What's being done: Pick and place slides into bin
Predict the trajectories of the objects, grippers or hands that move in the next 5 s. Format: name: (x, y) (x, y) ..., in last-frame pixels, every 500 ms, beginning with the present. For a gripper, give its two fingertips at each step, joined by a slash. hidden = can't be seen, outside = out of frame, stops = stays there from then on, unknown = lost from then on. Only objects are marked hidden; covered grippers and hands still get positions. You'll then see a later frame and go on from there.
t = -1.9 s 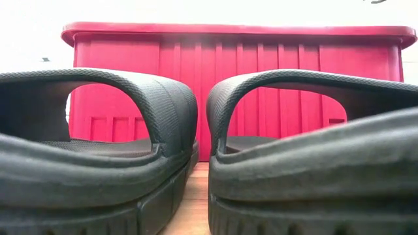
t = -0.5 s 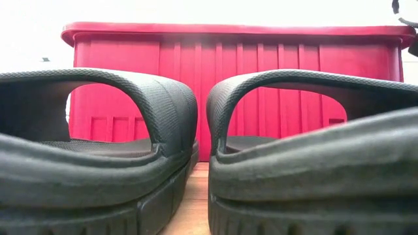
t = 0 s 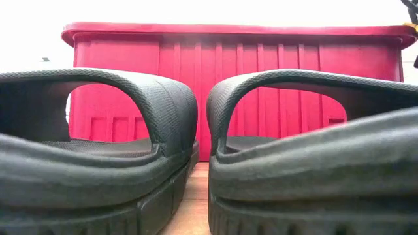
black slide sandal: hidden hidden hidden hidden hidden hidden (284, 16) hidden hidden (302, 29) hidden
right gripper: outside outside outside outside outside outside (286, 14)/(295, 18) (282, 33)/(289, 36) (293, 33)/(299, 35) (296, 23)/(303, 25) (283, 44)/(289, 44)

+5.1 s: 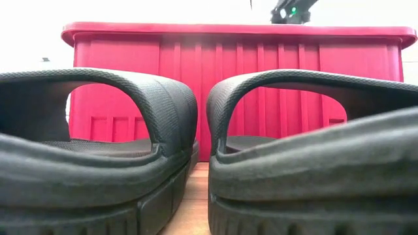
right gripper: (278, 49)/(284, 50) (271, 70)/(278, 71) (278, 70)/(292, 72) (279, 60)/(295, 61) (280, 49)/(298, 50) (298, 37)/(317, 40) (328, 26)/(347, 30) (351, 16)/(371, 23) outside outside outside

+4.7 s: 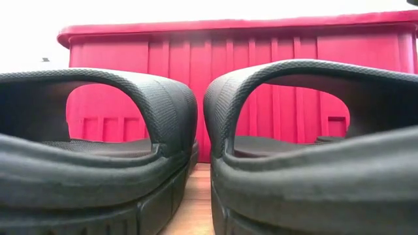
black slide sandal: (382, 142) (382, 142) (382, 142) (382, 142) (382, 142) (382, 142) (382, 142) (387, 140) (393, 138) (395, 138) (394, 135)
right gripper: outside outside (391, 5)/(396, 8) (392, 11)/(398, 15) (391, 21)/(398, 27) (381, 40)/(389, 47) (374, 59)/(386, 71) (376, 83)/(392, 99) (381, 97)/(394, 109) (384, 99)/(392, 106) (386, 98)/(394, 105)

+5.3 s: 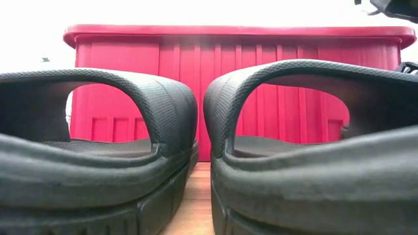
black slide sandal: (394, 133) (395, 55) (361, 1) (327, 10) (293, 20) (273, 26) hidden hidden hidden hidden hidden
right gripper: (387, 98)/(394, 104) (394, 31)/(402, 36) outside outside outside (266, 34)/(273, 35) (265, 60)/(271, 61) (268, 72)/(276, 73) (268, 75)/(279, 76) (262, 74)/(281, 75) (263, 42)/(280, 44)

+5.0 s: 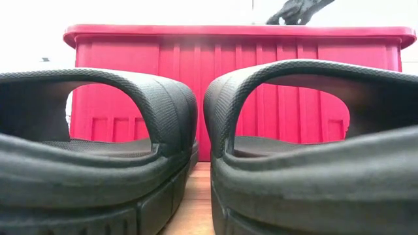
black slide sandal: (90, 154) (90, 154) (90, 154) (90, 154) (90, 154) (90, 154) (90, 154) (97, 146) (99, 146) (101, 147) (85, 78)
left gripper: outside outside outside (107, 10)/(114, 8) (108, 62)/(114, 60) (82, 91)/(101, 87) (69, 103)/(99, 99) (79, 103)/(99, 98) (83, 104)/(98, 99) (86, 104)/(96, 101) outside
right gripper: (263, 42)/(280, 44) (268, 10)/(283, 11) outside outside outside outside outside outside outside outside outside

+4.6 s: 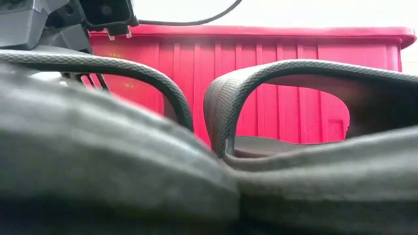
black slide sandal: (101, 148) (81, 60) (72, 6) (80, 0) (133, 3) (171, 16) hidden hidden hidden hidden hidden
left gripper: (86, 104)/(96, 102) outside outside outside (120, 7)/(124, 7) (134, 15)/(138, 14) (144, 32)/(148, 32) (145, 52)/(150, 51) (158, 69)/(164, 69) (166, 80)/(175, 80) (160, 81)/(177, 81)

